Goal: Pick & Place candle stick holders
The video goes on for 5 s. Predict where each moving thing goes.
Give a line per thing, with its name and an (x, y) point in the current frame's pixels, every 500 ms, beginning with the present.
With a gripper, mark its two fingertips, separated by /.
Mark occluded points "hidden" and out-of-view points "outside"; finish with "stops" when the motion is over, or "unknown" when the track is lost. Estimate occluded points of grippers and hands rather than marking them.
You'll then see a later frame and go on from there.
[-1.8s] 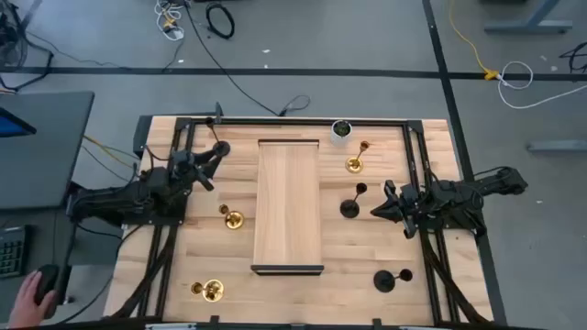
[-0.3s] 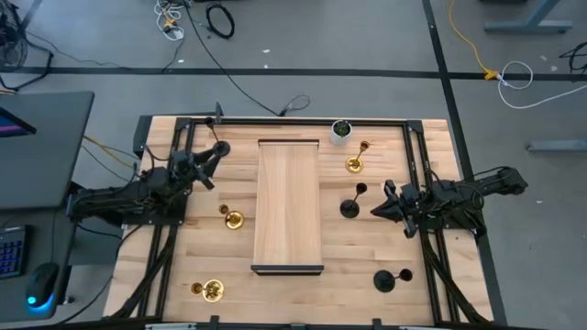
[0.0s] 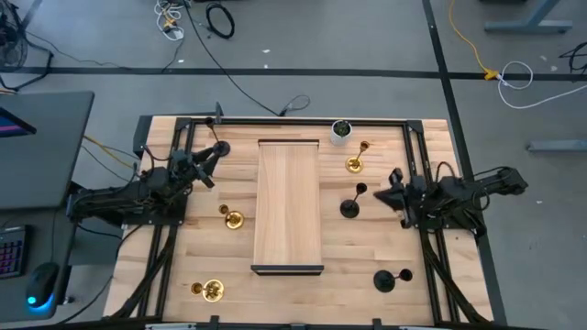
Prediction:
robot's right gripper: (374, 193)/(373, 192) (380, 164)/(381, 164) (384, 159)/(384, 158) (388, 155)/(388, 155) (389, 154)/(389, 153) (386, 154)/(394, 151) (371, 161)/(379, 157) (362, 156)/(370, 152) (351, 153)/(359, 148) (352, 152)/(353, 151) (353, 152)/(353, 152)

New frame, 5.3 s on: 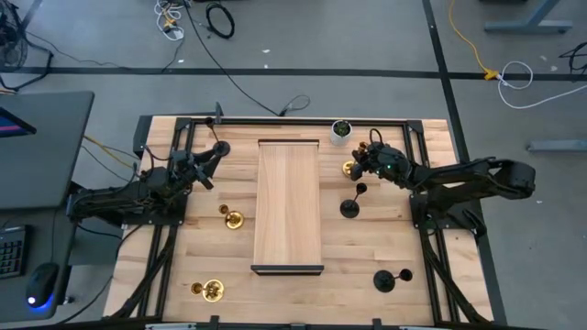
gold candlestick holder: (355, 160) (353, 140) (349, 115) (307, 126) (289, 137) (285, 143) stops
robot's right gripper: (352, 153)/(352, 153) (348, 130)/(348, 130) (341, 107)/(341, 107) (293, 118)/(293, 117) (279, 136)/(279, 136) (278, 139)/(278, 139) (279, 136)/(279, 136) (279, 138)/(279, 138) (280, 140)/(281, 138) (283, 141)/(285, 139) (286, 140)/(288, 137)

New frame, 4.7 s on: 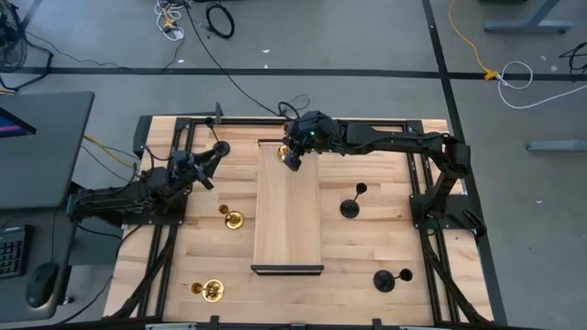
tall black candlestick holder: (217, 138) (217, 138) (217, 138) (217, 138) (217, 138) (217, 138) (217, 138) (217, 138) (218, 138) (224, 138) (233, 134)
robot's left gripper: (217, 150)/(222, 155) (217, 149)/(221, 154) (216, 149)/(221, 154) (210, 144)/(216, 148) (200, 139)/(209, 142) (203, 132)/(214, 135) (207, 126)/(218, 127) (212, 126)/(222, 128) (213, 126)/(220, 127) (220, 128)/(221, 128) (234, 123)/(234, 123)
robot's right gripper: (283, 142)/(285, 140) (289, 140)/(290, 138) (289, 142)/(290, 139) (303, 142)/(304, 139) (307, 139)/(309, 136) stops

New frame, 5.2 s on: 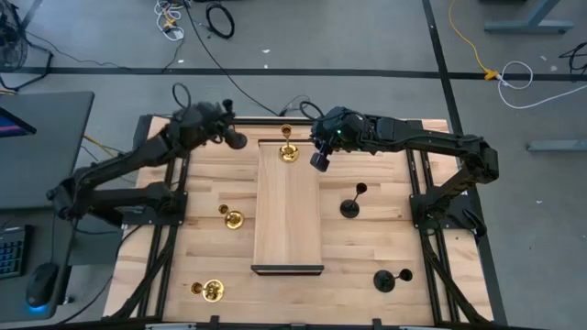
tall black candlestick holder: (234, 126) (248, 141) (269, 186) (288, 225) (292, 241) (287, 246) (287, 246) (290, 246) stops
robot's left gripper: (234, 112)/(235, 113) (249, 126)/(249, 126) (269, 171)/(269, 172) (290, 210)/(290, 211) (299, 232)/(299, 233) (295, 236)/(295, 237) (295, 236)/(296, 237) (298, 236)/(299, 236) (299, 237)/(300, 240) stops
robot's right gripper: (310, 139)/(311, 137) (312, 136)/(313, 134) (316, 133)/(317, 130) (322, 130)/(324, 128) (334, 123)/(335, 121) (340, 117)/(342, 114) stops

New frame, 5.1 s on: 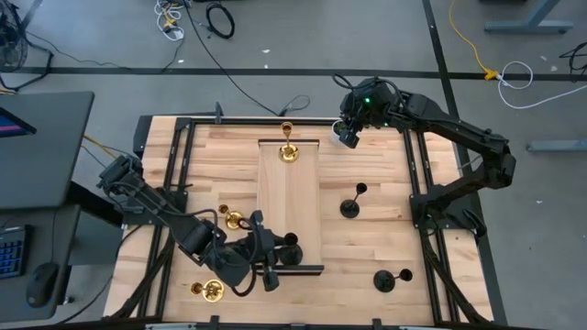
robot's left gripper: (296, 240)/(297, 244) (294, 244)/(296, 248) (293, 240)/(296, 250) (280, 241)/(283, 253) (228, 233)/(231, 243) (196, 224)/(198, 234) (207, 217)/(210, 225) (219, 214)/(222, 221) (226, 209)/(230, 216) stops
robot's right gripper: (341, 117)/(342, 115) (341, 118)/(342, 115) (340, 120)/(341, 118) (340, 120)/(341, 118) (339, 119)/(340, 117) (336, 121)/(337, 119) (329, 123)/(331, 121) (328, 122)/(330, 121) (328, 123)/(330, 121) (326, 127)/(328, 125) (326, 128)/(327, 125)

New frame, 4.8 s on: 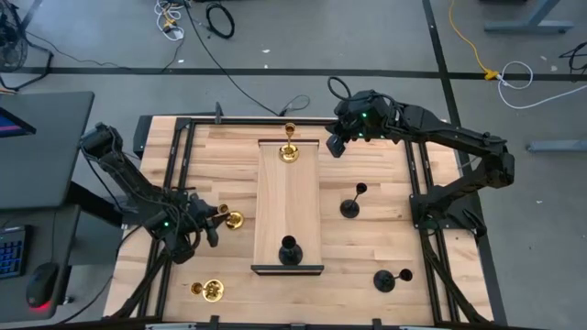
short gold candlestick holder: (231, 217) (236, 217) (235, 216) (235, 216) (234, 215) (233, 214) (233, 208) (227, 171) (248, 148) (261, 145) (266, 145)
robot's left gripper: (228, 209)/(231, 214) (230, 210)/(230, 210) (229, 216)/(231, 220) (232, 204)/(239, 214) (236, 203)/(240, 209) (238, 206)/(238, 207) (239, 199)/(239, 200) (234, 160)/(235, 161) (254, 137)/(254, 139) (272, 134)/(273, 136) (273, 134)/(273, 135)

